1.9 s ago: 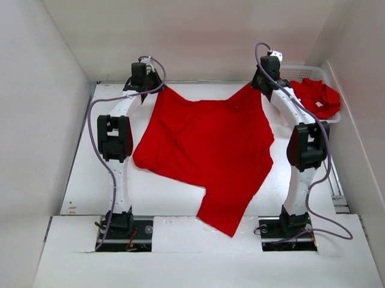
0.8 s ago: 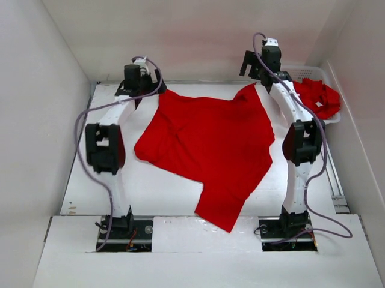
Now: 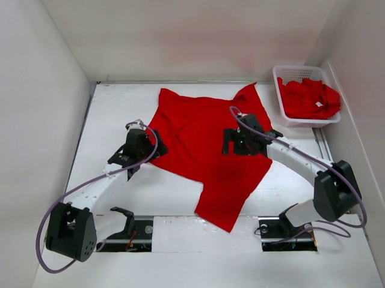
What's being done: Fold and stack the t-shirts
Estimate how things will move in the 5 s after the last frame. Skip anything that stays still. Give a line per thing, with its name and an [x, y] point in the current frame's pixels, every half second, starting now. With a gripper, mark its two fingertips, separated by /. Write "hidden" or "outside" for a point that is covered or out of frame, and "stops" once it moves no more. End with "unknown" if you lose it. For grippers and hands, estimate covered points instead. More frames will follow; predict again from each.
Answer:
red t-shirt: [211, 146] [211, 146] [211, 146] [211, 146] [211, 146] [211, 146] [212, 146] [214, 145] [215, 145] [218, 140] [221, 134]
robot's left gripper: [148, 155]/[166, 148] [147, 162]/[159, 156] [150, 157]/[154, 156] [149, 154]/[149, 154] [140, 141]/[141, 141] [130, 141]/[136, 137] [119, 143]/[134, 128] [125, 158]/[140, 143] [128, 160]/[143, 145] [130, 160]/[145, 145] [135, 164]/[150, 151]
robot's right gripper: [223, 152]/[242, 153] [227, 154]/[246, 156] [232, 161]/[251, 163] [234, 162]/[254, 165] [240, 164]/[259, 168] [240, 163]/[259, 167] [254, 157]/[272, 165] [261, 146]/[278, 154] [269, 144]/[274, 146] [270, 128]/[270, 128] [263, 110]/[270, 112]

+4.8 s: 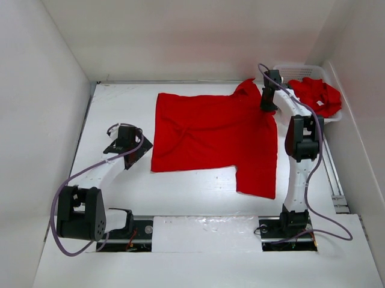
red t-shirt: [221, 134] [221, 134] [221, 134] [221, 134] [221, 134] [221, 134] [221, 134] [221, 134] [220, 134] [220, 124] [224, 106]
robot's left gripper: [133, 161]/[148, 147] [145, 168]/[163, 158] [145, 172]/[157, 163] [152, 171]/[154, 169] [153, 169]/[153, 169] [153, 164]/[153, 164] [154, 161]/[155, 160] [155, 159]/[156, 158] [155, 158]/[155, 158] [150, 140]/[151, 140] [123, 84]/[123, 83]
robot's right gripper: [266, 111]/[268, 111] [253, 106]/[273, 109] [258, 131]/[279, 137] [270, 141]/[290, 151] [267, 160]/[286, 171] [261, 174]/[277, 188] [257, 183]/[273, 195] [255, 188]/[265, 195] [254, 192]/[257, 194] [258, 141]/[258, 141] [325, 82]/[325, 82]

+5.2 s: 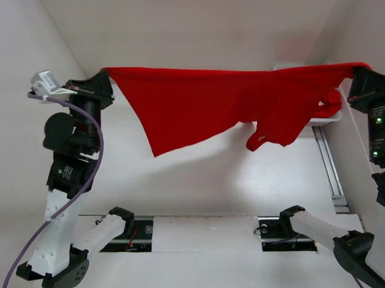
red t-shirt: [226, 101] [208, 117] [210, 76] [214, 96] [207, 128] [207, 127] [207, 120] [207, 118] stops
robot's left gripper: [105, 69]/[105, 68] [113, 34]/[114, 33] [112, 9]/[113, 8] [135, 105]/[135, 105] [141, 159]/[142, 159] [141, 157]/[142, 157] [143, 138]/[143, 138] [143, 131]/[144, 131] [143, 128]/[144, 128] [131, 124]/[145, 110] [151, 125]/[168, 115]
robot's right gripper: [361, 62]/[361, 62] [301, 24]/[301, 24] [309, 1]/[309, 1] [260, 107]/[260, 107] [250, 173]/[250, 173] [256, 155]/[256, 155] [260, 126]/[260, 126] [257, 112]/[257, 112] [255, 110]/[255, 110] [241, 102]/[258, 103] [237, 120]/[254, 121]

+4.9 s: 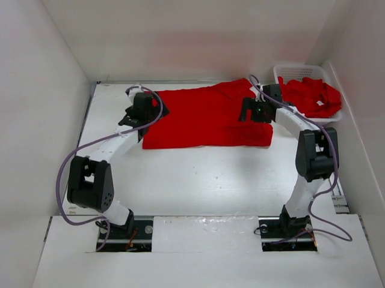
robot's left gripper: [147, 119]/[164, 109] [150, 132]/[168, 123] [149, 133]/[167, 124] [147, 133]/[165, 124] [147, 134]/[164, 125] [147, 135]/[165, 126] [148, 135]/[165, 126] [148, 135]/[166, 127] [148, 137]/[166, 128] [150, 135]/[168, 127] [155, 138]/[172, 130]
robot's right gripper: [239, 119]/[255, 121] [237, 122]/[253, 124] [232, 121]/[247, 122] [229, 117]/[243, 121] [242, 122]/[246, 123] [243, 121]/[243, 121] [232, 106]/[232, 106] [225, 106]/[227, 107] [214, 103]/[229, 108] [233, 101]/[252, 102] [237, 105]/[255, 101]

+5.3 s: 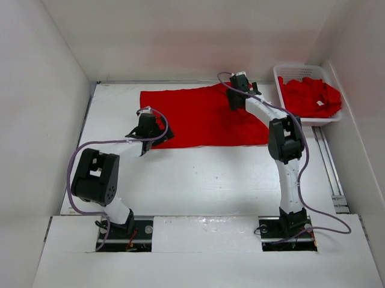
red t-shirt: [207, 116] [207, 116] [207, 116] [207, 116] [207, 119] [207, 122] [207, 133] [207, 144] [207, 144] [206, 146] [205, 152]
robot's left gripper: [155, 141]/[172, 134] [155, 143]/[172, 135] [154, 143]/[171, 135] [153, 143]/[170, 135] [155, 128]/[172, 120] [157, 137]/[174, 130] [148, 164]/[164, 154] [142, 148]/[158, 136] [150, 133]/[167, 123] [148, 151]/[163, 140] [144, 178]/[157, 162]
robot's right gripper: [238, 106]/[256, 102] [237, 110]/[254, 104] [243, 108]/[260, 103] [255, 94]/[272, 91] [237, 110]/[256, 110] [230, 129]/[247, 132] [229, 156]/[246, 161] [228, 151]/[248, 156] [237, 138]/[256, 145] [241, 138]/[259, 145] [245, 142]/[263, 149]

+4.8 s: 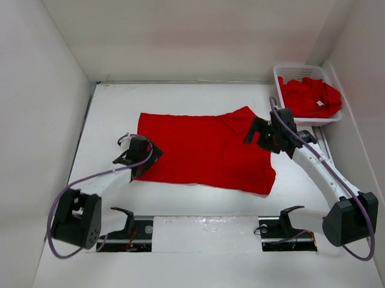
robot's left gripper: [146, 167]/[160, 153] [136, 160]/[150, 144] [121, 121]/[136, 107] [126, 126]/[142, 116] [132, 123]/[144, 117] [140, 119]/[141, 119] stops
robot's right gripper: [244, 140]/[262, 147] [246, 136]/[265, 143] [246, 110]/[265, 118] [249, 112]/[267, 120] [249, 113]/[268, 121] [250, 114]/[268, 122] [251, 118]/[265, 127] [251, 109]/[264, 119] [254, 116]/[262, 122] [256, 119]/[260, 121] [257, 119]/[257, 119]

